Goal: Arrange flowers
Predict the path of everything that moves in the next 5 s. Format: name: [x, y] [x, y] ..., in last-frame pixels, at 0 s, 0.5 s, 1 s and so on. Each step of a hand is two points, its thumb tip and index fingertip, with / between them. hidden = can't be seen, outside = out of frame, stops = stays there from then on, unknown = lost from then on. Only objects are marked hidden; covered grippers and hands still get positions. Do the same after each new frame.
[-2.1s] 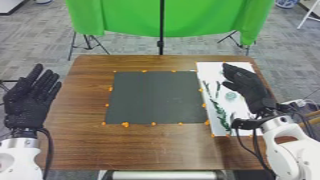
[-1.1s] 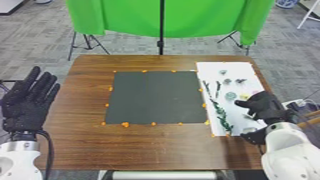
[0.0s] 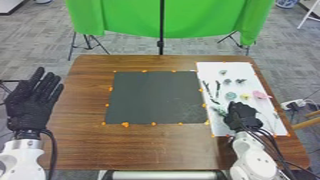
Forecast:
green leafy sprig: [224, 116] [225, 122] [190, 101] [152, 105] [137, 107] [137, 109] [135, 108] [131, 108] stops
left hand: [23, 82]/[42, 69] [21, 84]/[39, 71] [15, 89]/[34, 75] [26, 86]/[45, 74] [29, 86]/[47, 75] [25, 89]/[44, 78] [27, 90]/[45, 78] [31, 89]/[49, 78] [30, 91]/[48, 80] [24, 93]/[42, 81] [20, 93]/[39, 80]
right hand: [226, 120]/[230, 106] [227, 122]/[234, 114] [187, 99]/[191, 91] [154, 101]/[159, 94] [140, 103]/[145, 95] [139, 104]/[143, 95] [136, 112]/[139, 100] [129, 117]/[133, 104] [132, 116]/[137, 101] [174, 101]/[184, 88] [238, 91]/[255, 82]

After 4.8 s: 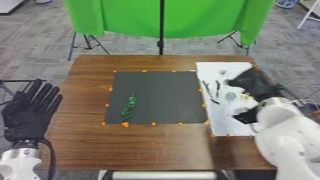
thin branched stem with buds: hidden [262, 120] [262, 119] [250, 116] [203, 112] [161, 110] [152, 109] stops
left hand: [20, 93]/[39, 80] [19, 94]/[38, 81] [20, 94]/[39, 82] [22, 94]/[40, 82] [27, 93]/[46, 82] [33, 92]/[51, 81] [38, 89]/[56, 80] [39, 89]/[57, 79] [36, 90]/[54, 79] [30, 93]/[48, 82] [30, 93]/[49, 82]
right hand: [227, 82]/[245, 73] [253, 104]/[271, 95] [263, 119]/[277, 108] [255, 116]/[262, 107] [208, 112]/[215, 102] [166, 111]/[171, 100] [154, 113]/[158, 103] [151, 112]/[155, 103] [157, 106]/[162, 96] [196, 79]/[210, 67] [214, 87]/[227, 76]

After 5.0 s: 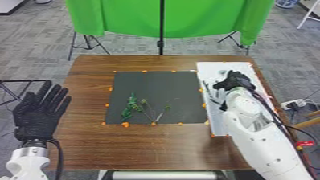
dark green forked sprig: [212, 93] [212, 93] [205, 97] [198, 102] [185, 106] [170, 110] [172, 110] [174, 110] [175, 109] stops
left hand: [30, 93]/[49, 82] [33, 93]/[51, 82] [34, 93]/[52, 82] stops
right hand: [214, 87]/[227, 76] [207, 93]/[214, 80] [202, 93]/[208, 81] [197, 93]/[203, 83] [187, 97]/[194, 89] [176, 102]/[185, 96] [176, 103]/[185, 96] [175, 103]/[185, 96] [175, 103]/[185, 96] [197, 84]/[210, 75] [224, 99]/[230, 88]

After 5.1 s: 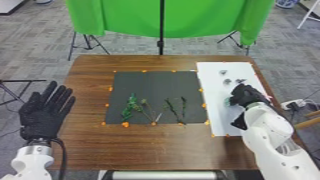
round light blue flower: [229, 102] [229, 102] [170, 93] [122, 98] [116, 105] stops
small yellow flower: hidden hidden [245, 96] [245, 96] [245, 96] [245, 96] hidden hidden hidden [180, 78] hidden
left hand: [36, 93]/[54, 82] [36, 93]/[54, 82] [30, 97]/[49, 86] [32, 92]/[50, 82] [33, 91]/[51, 80] [32, 92]/[49, 81] [28, 94]/[46, 84] [27, 95]/[45, 85] [27, 96]/[45, 86] [29, 96]/[47, 86] [35, 91]/[52, 81]
right hand: [230, 102]/[234, 91] [224, 104]/[229, 93] [170, 91]/[173, 80] [119, 96]/[114, 82] [115, 101]/[110, 87] [120, 98]/[117, 85] [203, 81]/[205, 68] [213, 78]/[216, 66] [204, 79]/[206, 68] [181, 77]/[181, 67] [141, 82]/[139, 71]

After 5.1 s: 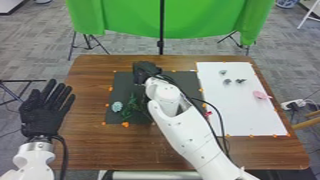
pink flower: [260, 95] [260, 95] [260, 95] [260, 95] [243, 90] [219, 83] [195, 77] [145, 86] [131, 98] [137, 103] [140, 104]
left hand: [35, 91]/[53, 80] [36, 91]/[53, 81] [36, 93]/[54, 82] [32, 97]/[49, 86] [30, 98]/[48, 87] [30, 98]/[48, 87] [30, 98]/[48, 87] [33, 97]/[50, 86] stops
right hand: [137, 83]/[134, 71] [138, 91]/[137, 78] [146, 86]/[146, 74] [179, 75]/[184, 63] [189, 73]/[194, 62] [191, 75]/[195, 65] [193, 76]/[195, 67] [151, 87]/[148, 77] [136, 98]/[131, 88] [140, 103]/[136, 93] [149, 101]/[146, 89]

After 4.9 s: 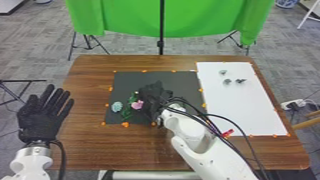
small grey-blue flower: [227, 82] [227, 82] [227, 82] [219, 81] [191, 86] [156, 100] [157, 106] [161, 109] stops
small dark flower: [241, 81] [241, 81] hidden hidden [241, 81] [241, 81] [241, 81] [241, 81] [241, 81] [236, 82] [200, 88]
left hand: [34, 96]/[51, 86] [33, 96]/[51, 85] [34, 95]/[51, 85] [34, 95]/[51, 85] [35, 95]/[52, 85] [37, 95]/[54, 84] [36, 95]/[54, 85] [36, 95]/[54, 85] [37, 95]/[55, 85] [40, 95]/[58, 85] [42, 94]/[59, 84]
right hand: [143, 104]/[139, 93] [188, 80]/[190, 67] [224, 79]/[229, 68] [219, 84]/[221, 74] [192, 87]/[193, 77] [159, 101]/[157, 90] [159, 104]/[157, 92] [179, 98]/[178, 87] [222, 87]/[224, 77] [235, 83]/[238, 73] [200, 89]/[200, 78]

